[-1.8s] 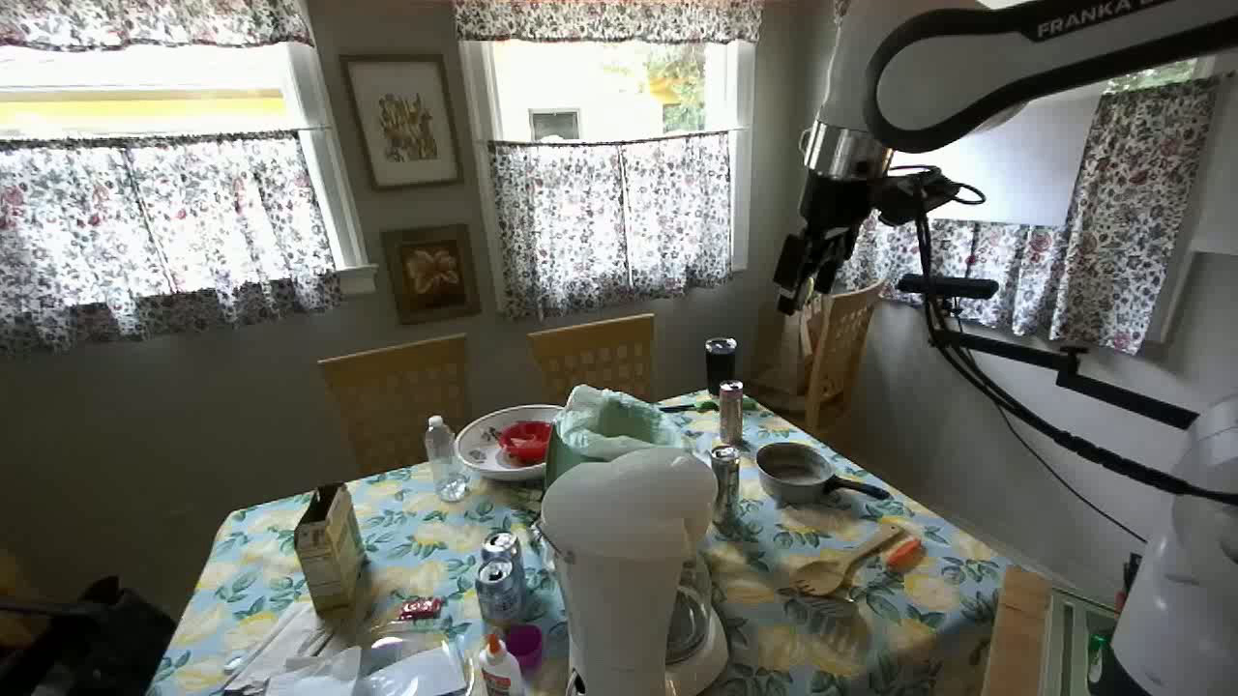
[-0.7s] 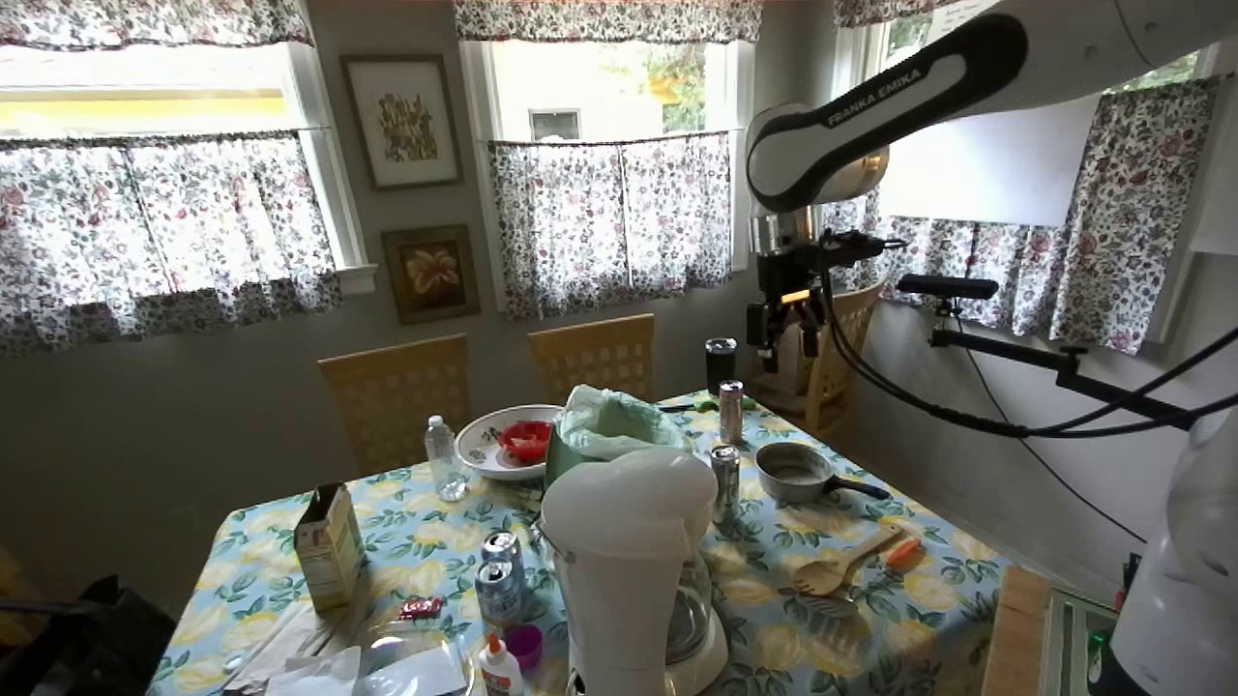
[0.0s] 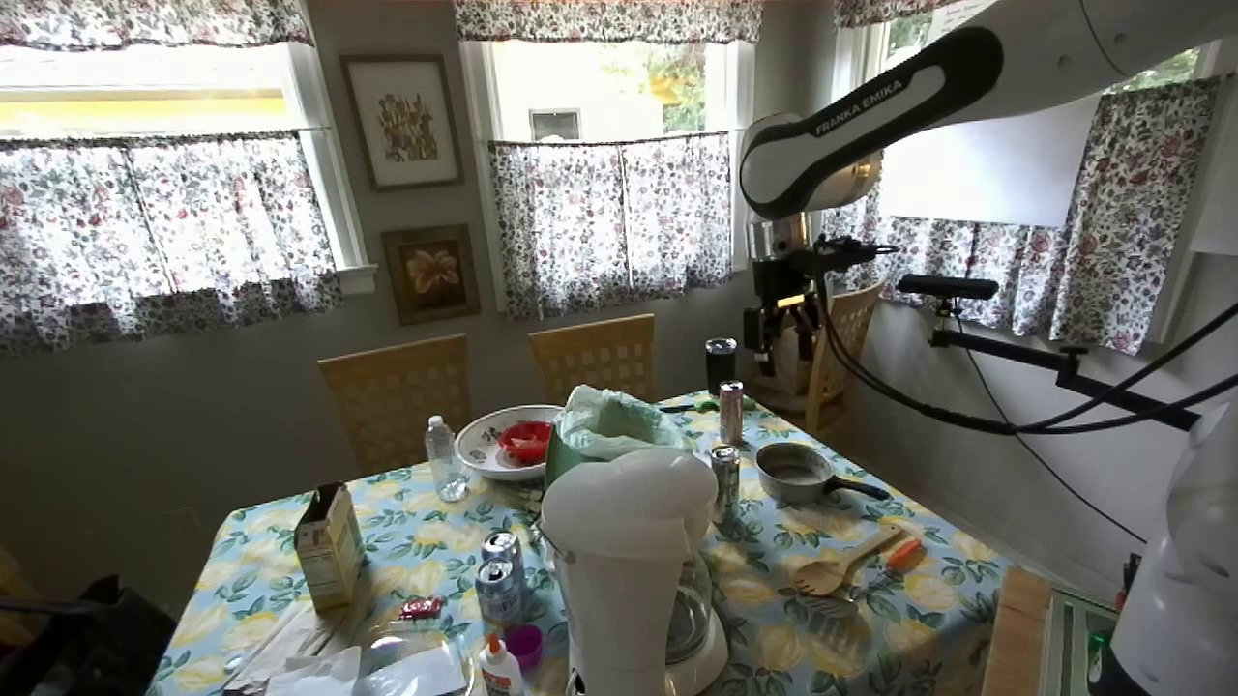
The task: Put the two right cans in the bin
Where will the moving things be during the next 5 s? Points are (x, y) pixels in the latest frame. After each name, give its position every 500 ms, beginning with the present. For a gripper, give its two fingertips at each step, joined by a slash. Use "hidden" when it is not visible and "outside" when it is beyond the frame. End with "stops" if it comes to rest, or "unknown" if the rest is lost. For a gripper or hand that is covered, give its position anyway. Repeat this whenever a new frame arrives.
silver slim can: (723, 483) (723, 483) (723, 483) (723, 483) (723, 483) (723, 483) (723, 483) (723, 483) (723, 483) (722, 476) (718, 440)
gripper: (807, 359)/(772, 375) (772, 356)/(739, 369) (753, 379)/(728, 395) (752, 380)/(728, 397) (745, 394)/(723, 413) (735, 413)/(718, 437) (728, 429)/(714, 453) (729, 440)/(718, 466) (728, 449)/(721, 467) (727, 443)/(719, 460) (730, 403)/(723, 419)

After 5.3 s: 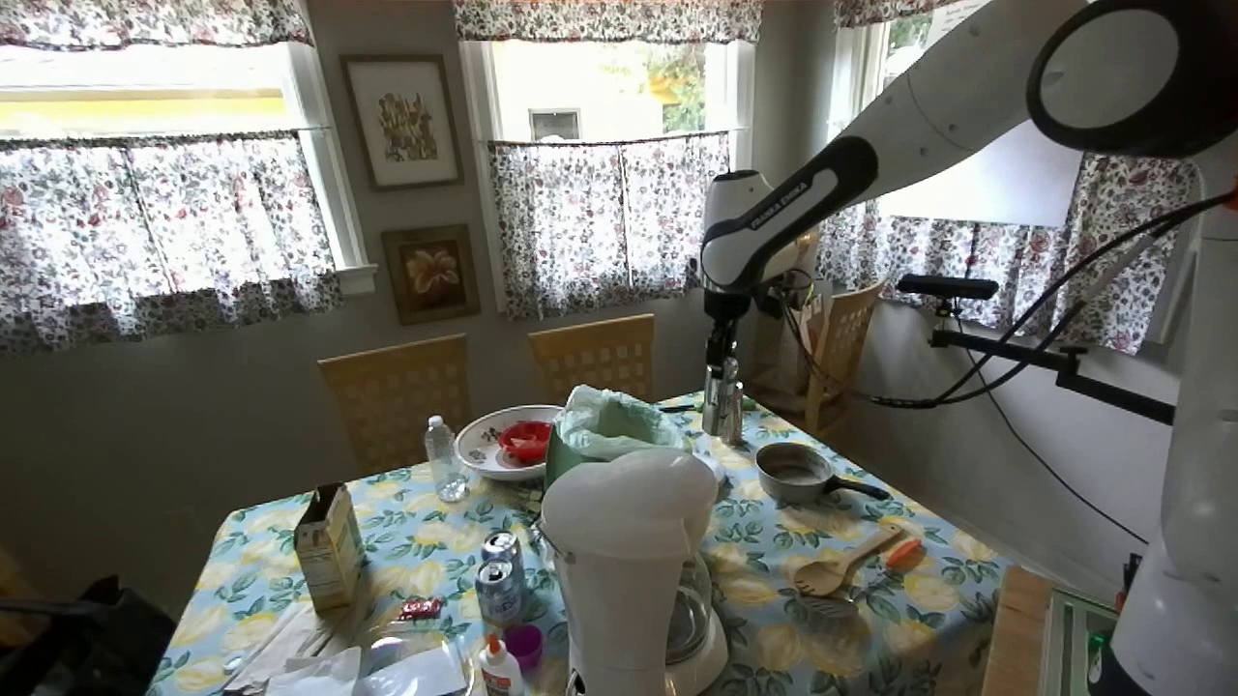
silver slim can: (716, 400) (680, 384) (659, 399) (654, 426) (654, 447) (656, 453) stops
gripper: (726, 359)/(719, 376) (689, 338)/(683, 356) (665, 356)/(660, 374) (661, 392)/(656, 410) (653, 413)/(648, 431) (644, 426)/(639, 444) (643, 420)/(636, 445) (657, 399)/(646, 423) (708, 373)/(686, 388) (736, 360)/(709, 371) (737, 357)/(710, 368)

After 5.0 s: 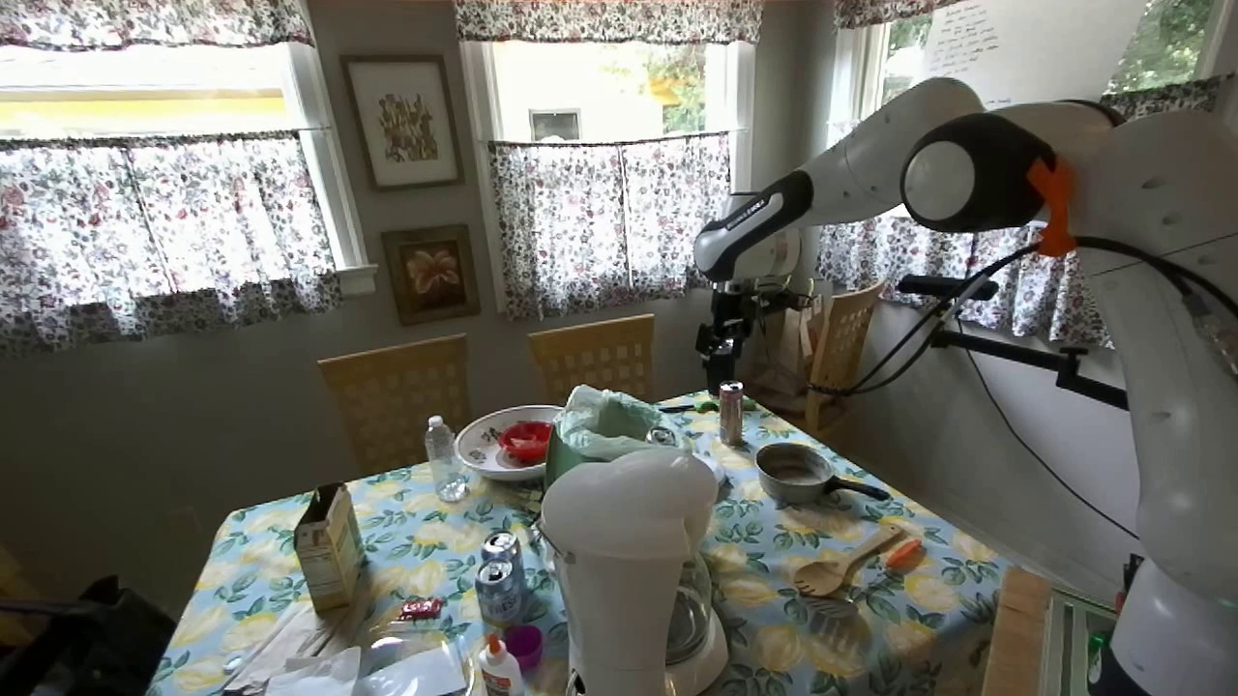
gripper: (737, 357)/(710, 368) (740, 359)/(709, 369) (735, 362)/(703, 370) (739, 365)/(709, 375) (743, 368)/(715, 380) (736, 374)/(709, 386) (739, 377)/(712, 389) (744, 378)/(716, 390) (746, 383)/(719, 396) stops

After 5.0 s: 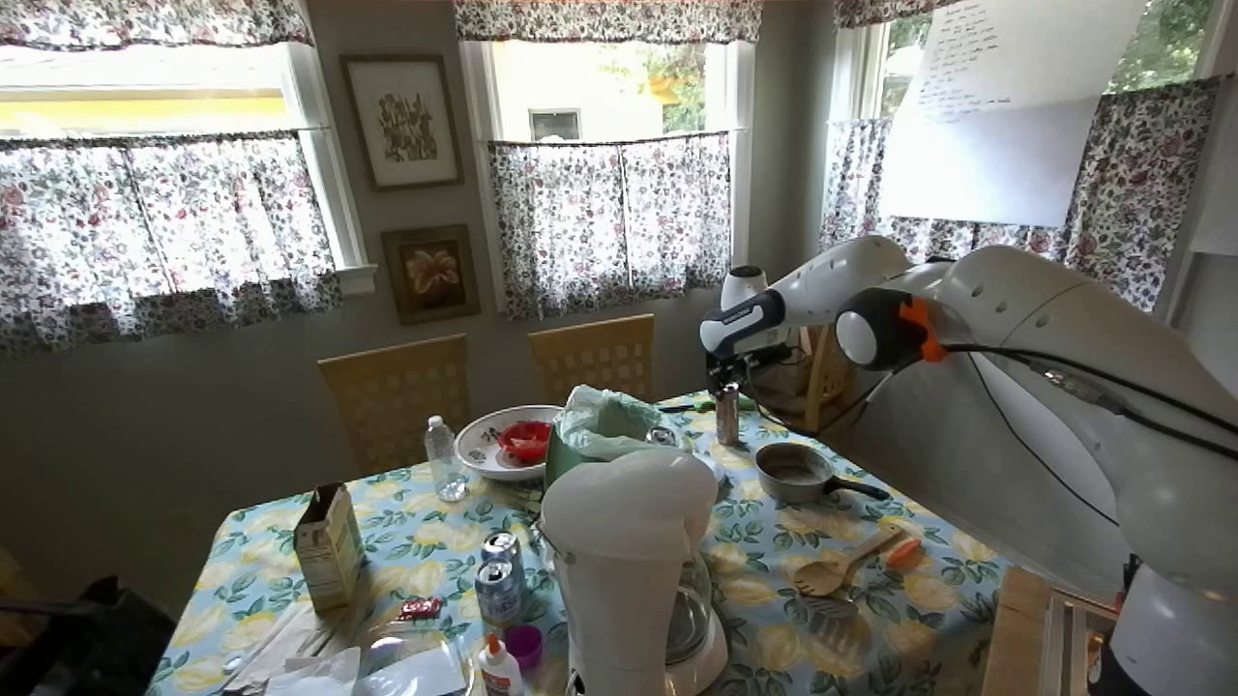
pink slim can: (727, 414) (725, 414) (722, 406) (716, 391) (705, 379) (688, 376) (669, 375) (653, 379) (644, 391) (638, 406) (634, 421)
gripper: (741, 390)/(723, 398) (737, 390)/(719, 399) (736, 381)/(718, 390) (728, 364)/(710, 374) (720, 347)/(703, 358) (699, 344)/(685, 355) (685, 340)/(671, 352) (665, 346)/(653, 358) (659, 357)/(648, 369) (650, 373)/(639, 386) (646, 389)/(636, 402)

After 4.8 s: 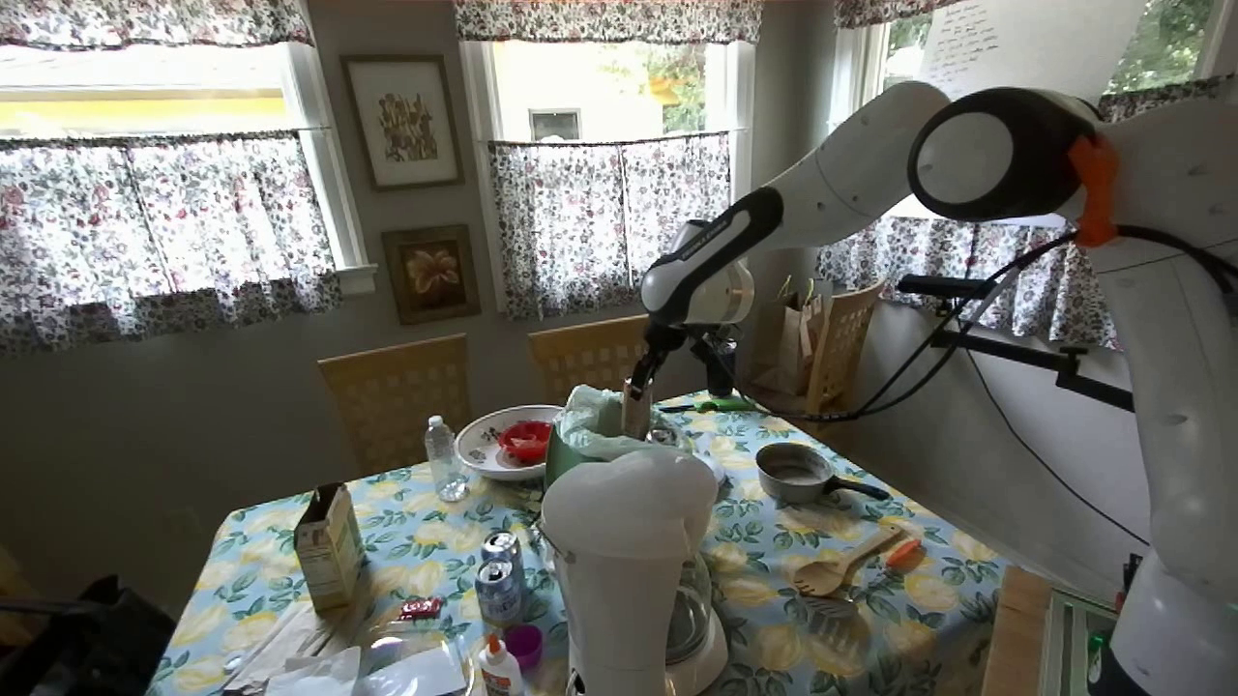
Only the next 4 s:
pink slim can: (634, 416) (634, 429) (635, 441) (636, 445) stops
gripper: (648, 384)/(637, 398) (646, 395)/(635, 408) (648, 405)/(638, 419) (650, 404)/(638, 422) (657, 398)/(642, 418) (686, 382)/(666, 398) (714, 376)/(695, 392) (741, 369)/(723, 386) (748, 367)/(733, 384)

